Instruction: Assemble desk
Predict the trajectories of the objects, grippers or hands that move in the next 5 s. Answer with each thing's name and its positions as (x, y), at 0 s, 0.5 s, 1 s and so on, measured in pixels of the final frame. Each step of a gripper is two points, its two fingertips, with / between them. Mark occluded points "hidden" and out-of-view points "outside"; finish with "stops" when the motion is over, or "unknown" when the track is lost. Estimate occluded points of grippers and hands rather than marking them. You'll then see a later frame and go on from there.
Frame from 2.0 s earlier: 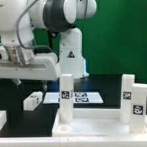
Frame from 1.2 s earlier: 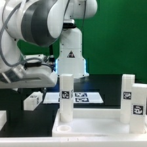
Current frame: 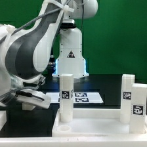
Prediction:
white desk leg: (32, 101) (29, 86) (27, 82) (23, 77) (32, 75) (44, 74) (50, 81) (57, 88) (61, 97) (63, 102) (65, 106)
gripper: (23, 99)/(35, 102) (23, 87)/(30, 88) (20, 79)/(29, 79) (18, 63)/(30, 63) (41, 57)/(54, 57) (41, 57)/(53, 58) (65, 69)/(78, 69) (55, 71)/(68, 71) (56, 78)/(69, 79) (60, 84)/(73, 85) (60, 90)/(73, 90)

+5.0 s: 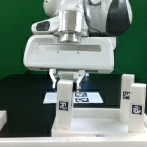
white desk leg: (65, 106) (63, 106) (62, 106) (63, 106) (66, 107) (68, 107) (68, 108) (68, 108) (69, 108) stops
gripper: (60, 90)/(73, 90) (57, 89)/(78, 89) (52, 88)/(81, 87) (56, 89)/(79, 89) (66, 89)/(75, 90) (70, 91)/(72, 93) (64, 91)/(84, 93) (54, 90)/(85, 89) (61, 90)/(79, 90) (68, 89)/(74, 91) (70, 90)/(74, 92)

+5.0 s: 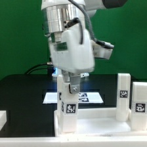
white desk leg: (70, 109) (68, 109) (67, 109) (67, 109) (63, 109) (65, 108) (68, 108) stops
white desk top with legs: (100, 122) (100, 122) (100, 122) (100, 122) (100, 120) (102, 123) (102, 122) (102, 122) (102, 122) (102, 122) (103, 123)
gripper: (70, 90)/(74, 92) (61, 92)/(83, 93) (52, 93)/(83, 91) (61, 92)/(75, 92) (62, 91)/(69, 93) (68, 90)/(69, 93) (78, 92)/(70, 96) (69, 91)/(80, 96) (56, 92)/(81, 94) (64, 92)/(73, 94) (68, 93)/(69, 95)

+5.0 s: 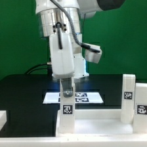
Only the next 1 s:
gripper: (68, 93)/(69, 95) (70, 93)/(64, 96) (75, 86)/(66, 90)

